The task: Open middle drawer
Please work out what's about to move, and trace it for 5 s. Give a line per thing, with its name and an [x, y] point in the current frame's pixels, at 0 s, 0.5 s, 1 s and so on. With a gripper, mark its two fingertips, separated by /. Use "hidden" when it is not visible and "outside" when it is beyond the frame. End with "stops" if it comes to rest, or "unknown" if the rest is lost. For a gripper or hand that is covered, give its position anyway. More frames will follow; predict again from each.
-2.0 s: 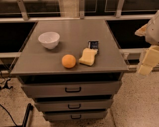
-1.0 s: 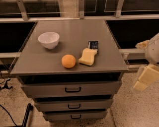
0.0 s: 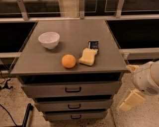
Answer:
robot gripper with yellow fingers: [126, 67]/[120, 109] [120, 77]/[112, 117] [113, 88]/[103, 126] [108, 93]/[99, 126] [108, 92]/[98, 126] [106, 93]/[100, 126] [109, 94]/[106, 126] [111, 95]/[108, 126] [112, 97]/[109, 126] [113, 99]/[110, 126] [110, 101]/[108, 126]

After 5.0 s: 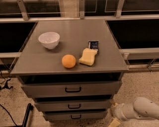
robot gripper with yellow fingers: [110, 101]/[108, 126] [109, 102]/[107, 126] [107, 101]/[105, 126] [104, 100]/[103, 126] [102, 98]/[101, 126] [99, 98]/[99, 126] [97, 97]/[97, 126] [96, 97]/[96, 125] [95, 97]/[95, 125] [95, 96]/[94, 123] [94, 96]/[94, 122]

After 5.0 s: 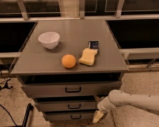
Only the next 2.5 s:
robot gripper with yellow fingers: [94, 96]/[94, 122] [95, 96]/[94, 123] [95, 96]/[95, 124] [96, 97]/[95, 124] [97, 98]/[96, 125] [97, 99]/[96, 126]

